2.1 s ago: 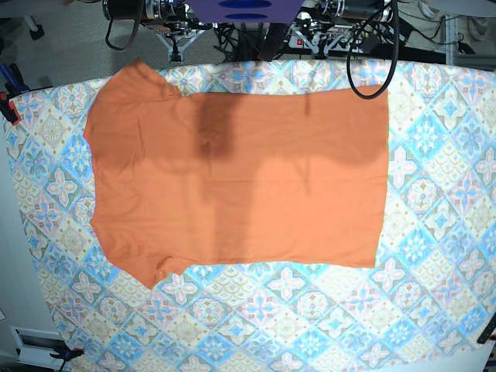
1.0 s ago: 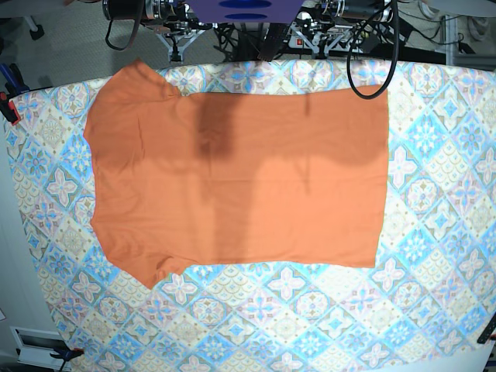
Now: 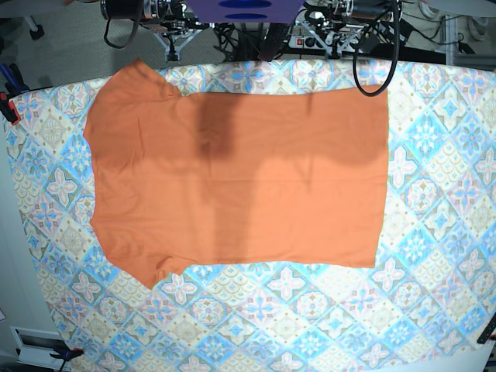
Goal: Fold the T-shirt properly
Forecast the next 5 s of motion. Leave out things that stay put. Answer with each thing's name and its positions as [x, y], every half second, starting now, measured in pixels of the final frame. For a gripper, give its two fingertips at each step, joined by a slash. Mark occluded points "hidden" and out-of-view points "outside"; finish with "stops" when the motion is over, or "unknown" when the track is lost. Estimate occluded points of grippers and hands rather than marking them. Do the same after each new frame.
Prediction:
robot's left gripper: [325, 28]/[325, 28] [333, 18]/[332, 18] [353, 12]/[352, 12] outside outside [384, 17]/[383, 17] [397, 40]/[391, 41] [396, 80]/[389, 81] [399, 89]/[373, 91] [402, 103]/[374, 105] [381, 119]/[352, 117]
robot's right gripper: [184, 23]/[184, 22] [175, 6]/[174, 6] outside outside outside [136, 4]/[136, 4] [110, 18]/[109, 18] [81, 37]/[74, 36] [81, 39]/[74, 37] [90, 37]/[70, 33] [83, 53]/[63, 49]

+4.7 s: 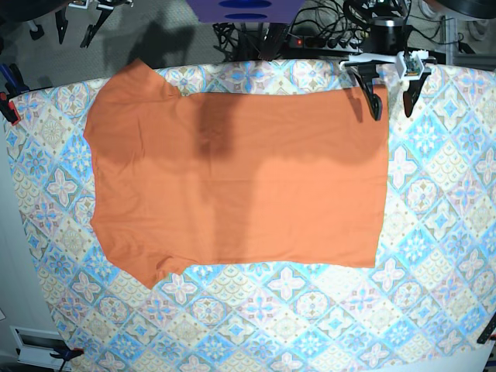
robot's left gripper: [400, 111]/[372, 113] [377, 120]/[349, 115] [434, 116]/[407, 111] [429, 104]/[403, 100] [429, 104]/[402, 101] [426, 114]/[398, 108] [416, 120]/[389, 114] [422, 115]/[398, 109] [436, 110]/[418, 106] [434, 108]/[417, 104] [429, 105]/[412, 101]
robot's right gripper: [88, 41]/[67, 37] [80, 60]/[60, 56] [83, 67]/[63, 62] [96, 72]/[75, 68] [95, 81]/[74, 78] [97, 84]/[76, 80] [106, 89]/[86, 85] [84, 108]/[68, 101] [97, 110]/[82, 102] [108, 110]/[91, 105] [105, 93]/[88, 88]

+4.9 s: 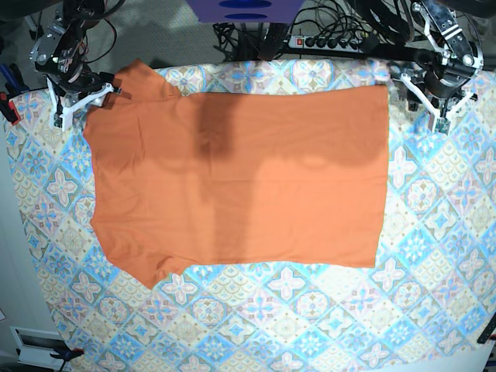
robot's left gripper: [428, 105]/[412, 101] [429, 103]/[412, 100] [429, 102]/[412, 99] [429, 102]/[412, 99] [429, 102]/[412, 99] [429, 99]/[412, 95] [429, 99]/[412, 95] [428, 97]/[412, 94] [426, 106]/[410, 102] [404, 98]/[388, 93] [398, 93]/[383, 89]
robot's right gripper: [108, 93]/[90, 88] [116, 88]/[99, 84] [116, 87]/[100, 82] [82, 85]/[66, 81] [112, 83]/[95, 80] [122, 86]/[107, 82] [116, 79]/[100, 75] [117, 77]/[102, 73] [123, 87]/[107, 84] stops

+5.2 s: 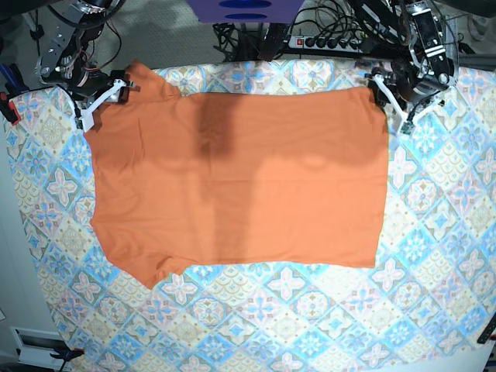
orange T-shirt: [232, 176] [232, 177] [232, 177] [230, 177] [230, 177] [229, 177] [229, 177] [229, 176] [223, 170] stops
robot's left gripper: [390, 96]/[375, 91] [384, 97]/[369, 92] [380, 97]/[365, 92] [367, 99]/[352, 93] [356, 94]/[341, 88] [350, 86]/[336, 80] [340, 98]/[335, 96] [344, 84]/[340, 82] [369, 76]/[364, 74] [375, 78]/[366, 74] [376, 70]/[363, 65]
robot's right gripper: [129, 87]/[112, 86] [131, 93]/[115, 91] [131, 93]/[115, 91] [121, 88]/[117, 88] [122, 87]/[118, 87] [122, 88]/[118, 87] [122, 88]/[118, 88] [117, 87]/[116, 87] [101, 91]/[100, 90] [97, 95]/[96, 95] [100, 93]/[93, 93]

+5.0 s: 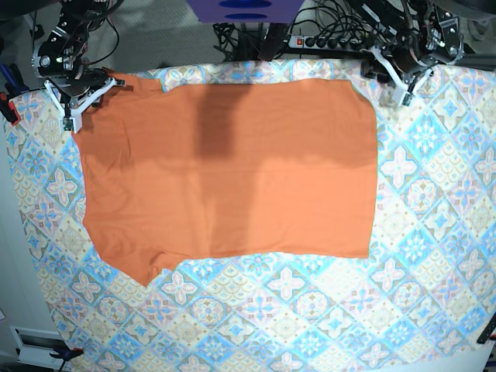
robot's left gripper: [376, 70]/[363, 65] [344, 83]/[332, 77] [332, 81]/[326, 77] [338, 82]/[336, 81] [360, 97]/[358, 96] [360, 95]/[358, 94] [361, 93]/[360, 92] stops
robot's right gripper: [100, 93]/[93, 93] [100, 92]/[94, 92] [100, 93]/[93, 93] [96, 93]/[95, 93] [94, 100]/[93, 100] [80, 90]/[71, 88] [87, 92]/[78, 92] [88, 90]/[79, 90] [83, 94]/[74, 93] [105, 94]/[96, 94] [114, 89]/[106, 88]

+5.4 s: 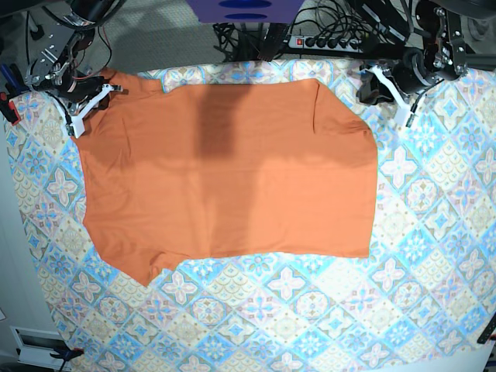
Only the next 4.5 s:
orange T-shirt: [221, 170] [219, 172] [219, 172] [219, 172] [219, 172] [219, 171] [219, 171] [228, 167] stops
robot's left gripper: [360, 91]/[359, 90] [361, 91]/[359, 90] [362, 104]/[360, 103] [355, 108]/[353, 106] [355, 89]/[341, 83] [316, 92]/[304, 85] [313, 87]/[312, 87] [340, 98]/[338, 98] [343, 101]/[342, 100] [344, 100]/[342, 99]
robot's right gripper: [108, 91]/[107, 91] [72, 104]/[71, 104] [70, 105]/[69, 105] [70, 110]/[69, 110] [72, 109]/[67, 109] [72, 106]/[67, 107] [72, 104]/[67, 105] [68, 113]/[67, 113] [71, 104]/[66, 104] [75, 86]/[64, 85]

